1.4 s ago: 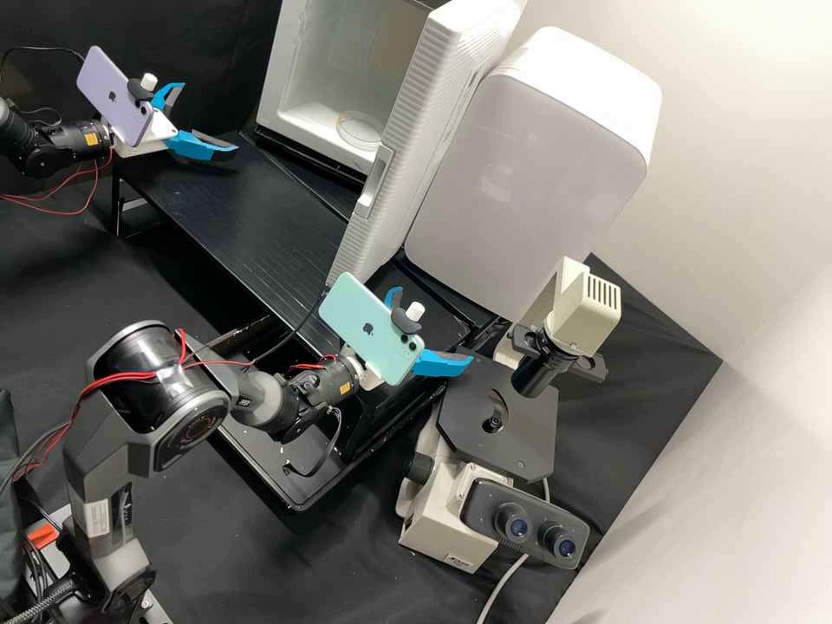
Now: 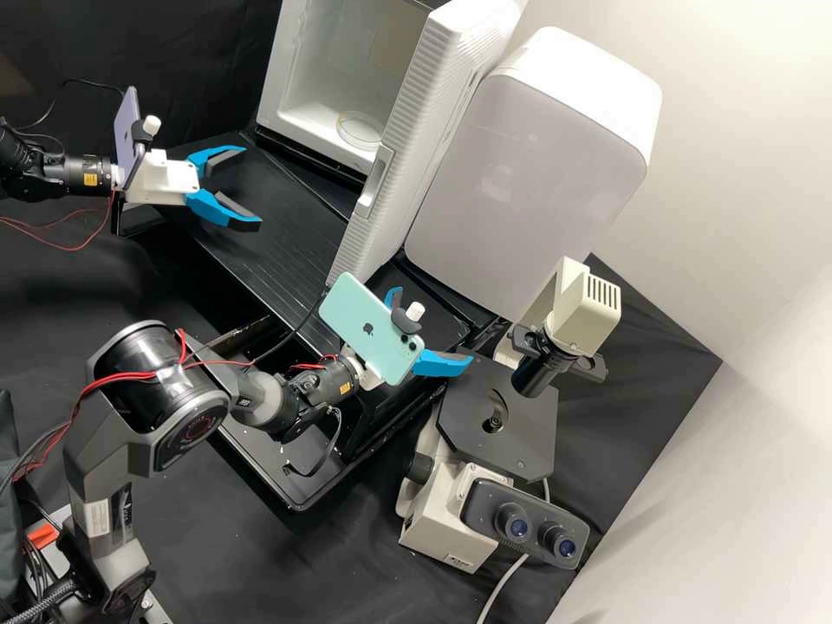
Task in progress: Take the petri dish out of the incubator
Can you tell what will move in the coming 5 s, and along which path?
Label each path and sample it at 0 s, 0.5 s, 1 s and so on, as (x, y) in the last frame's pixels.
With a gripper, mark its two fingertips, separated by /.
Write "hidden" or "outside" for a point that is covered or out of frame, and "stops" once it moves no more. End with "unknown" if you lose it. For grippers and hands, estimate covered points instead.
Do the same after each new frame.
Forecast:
left gripper: (246, 150)/(261, 222) (269, 136)/(290, 207) (293, 123)/(318, 191) (310, 116)/(341, 181) (320, 118)/(356, 177) (324, 113)/(364, 168) (321, 101)/(368, 155) (325, 95)/(374, 144) (329, 102)/(375, 152) stops

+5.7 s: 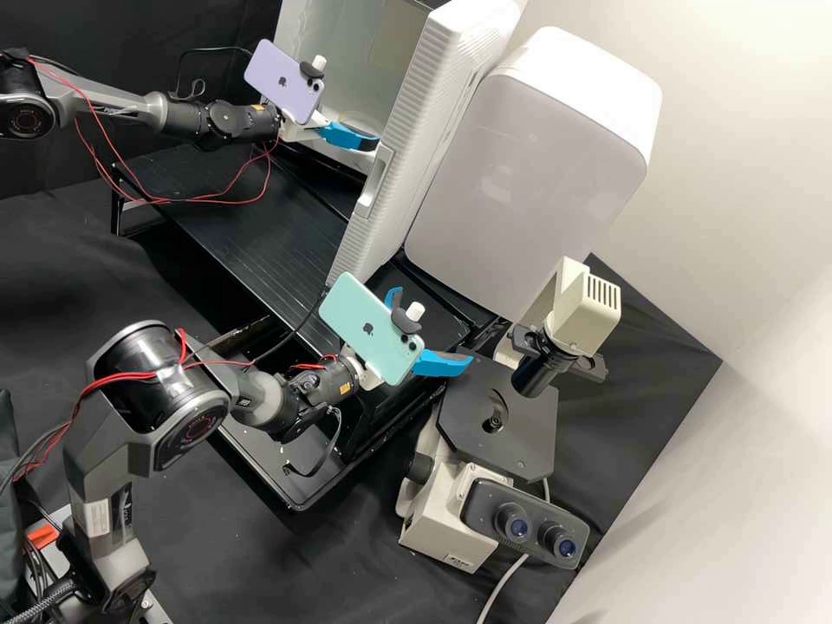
left gripper: (334, 92)/(382, 140) (338, 95)/(385, 143) (338, 97)/(385, 147) (341, 103)/(386, 152) (346, 104)/(390, 153) (347, 106)/(391, 154) (346, 108)/(390, 155) (346, 108)/(390, 155) (346, 109)/(390, 154) (350, 113)/(388, 153) (357, 117)/(387, 152)

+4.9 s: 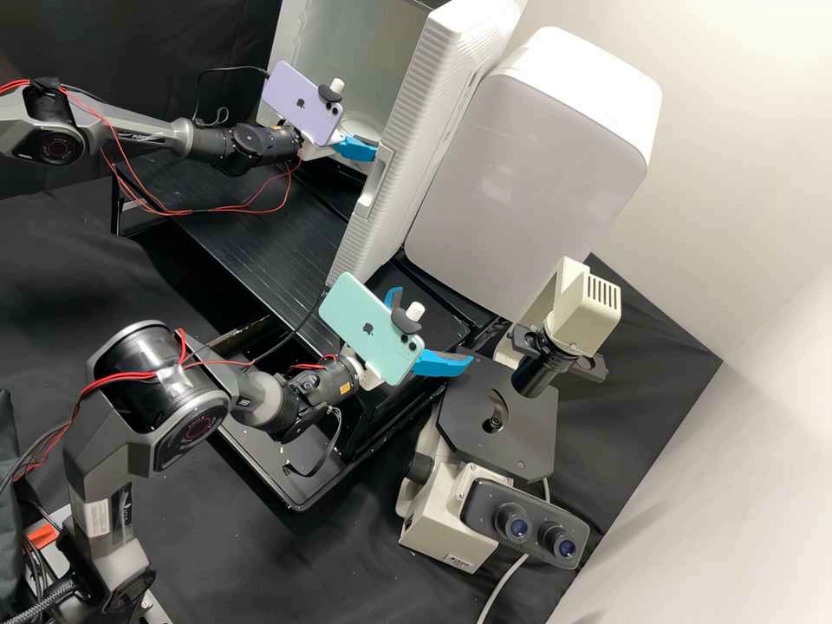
clear petri dish: (360, 131) (361, 130) (361, 129) (361, 127) (361, 127) (351, 127) (325, 150) (300, 172) (276, 194) (260, 210) (255, 212)
left gripper: (356, 117)/(387, 152) (358, 116)/(388, 150) (360, 116)/(388, 147) (361, 114)/(389, 144) (361, 114)/(389, 144) (350, 113)/(376, 143) (324, 131)/(348, 168) (298, 148)/(321, 192) (273, 166)/(295, 216) (258, 183)/(278, 232) (252, 185)/(273, 235)

